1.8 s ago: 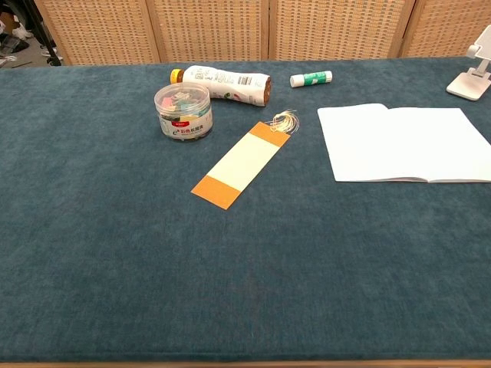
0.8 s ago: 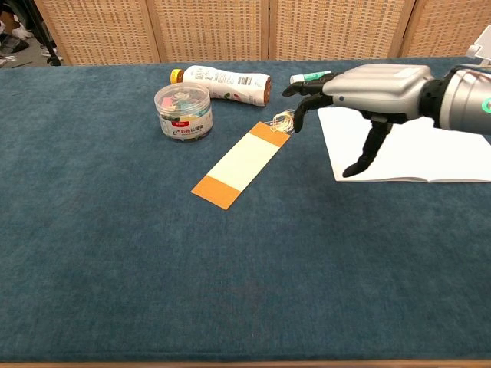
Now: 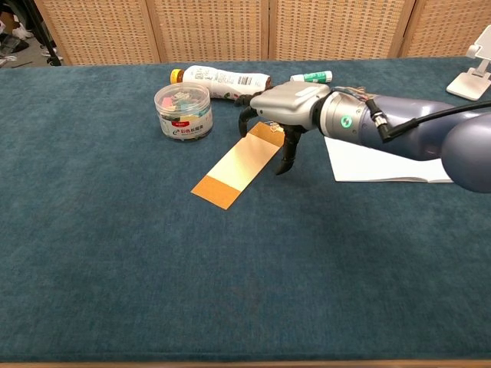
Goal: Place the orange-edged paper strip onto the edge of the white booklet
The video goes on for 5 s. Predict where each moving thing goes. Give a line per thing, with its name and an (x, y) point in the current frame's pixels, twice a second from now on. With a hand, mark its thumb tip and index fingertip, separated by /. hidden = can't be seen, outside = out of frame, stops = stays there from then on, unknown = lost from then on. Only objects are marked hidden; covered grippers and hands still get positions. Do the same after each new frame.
orange-edged paper bookmark with tassel: (242, 164) (242, 164) (242, 164) (250, 163) (269, 129) (356, 81) (422, 92) (448, 112) (448, 124) (447, 132) (434, 141)
five-fingered robot hand: (278, 173)/(244, 136) (267, 182)/(230, 149) (265, 185)/(223, 152) (261, 183)/(233, 157) (282, 146)/(253, 121) (373, 96)/(339, 77) (440, 101)/(402, 92) (468, 120)/(427, 115) (468, 131)/(428, 126) (471, 133)/(423, 129) (466, 131)/(400, 128)

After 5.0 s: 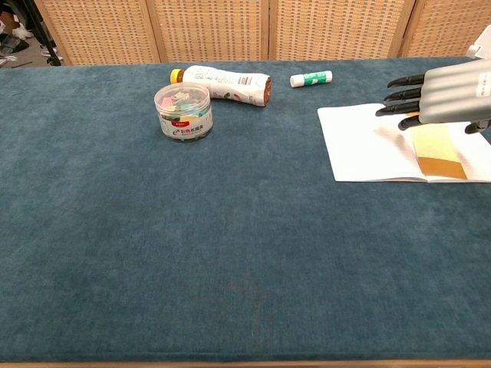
orange-edged paper bookmark with tassel: (434, 141) (434, 141) (434, 141) (434, 141) (434, 141) (434, 141) (433, 142) (428, 142) (427, 143) (424, 142) (423, 141)
five-fingered robot hand: (466, 131)/(400, 128) (439, 95)/(400, 91) (449, 87)/(400, 74) (433, 98)/(395, 83) (446, 111)/(409, 95) (462, 125)/(427, 109) (458, 130)/(424, 114) (449, 132)/(415, 116) (445, 133)/(408, 116) (440, 134)/(403, 116) (440, 131)/(403, 113)

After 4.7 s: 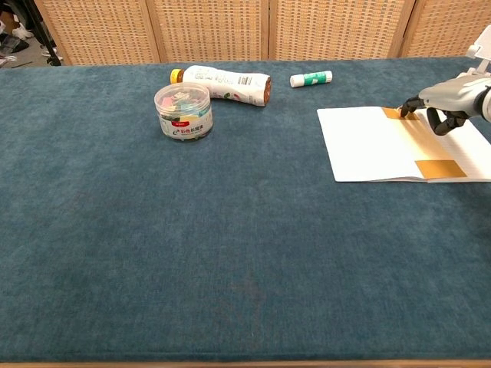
five-fingered robot hand: (438, 133)/(402, 116) (441, 130)/(404, 111) (444, 119)/(404, 99) (473, 145)/(427, 123) (489, 167)/(434, 142) (486, 181)/(424, 154) (485, 187)/(423, 159) (485, 187)/(423, 159) (485, 183)/(423, 156) (486, 182)/(423, 153) (489, 149)/(426, 116)

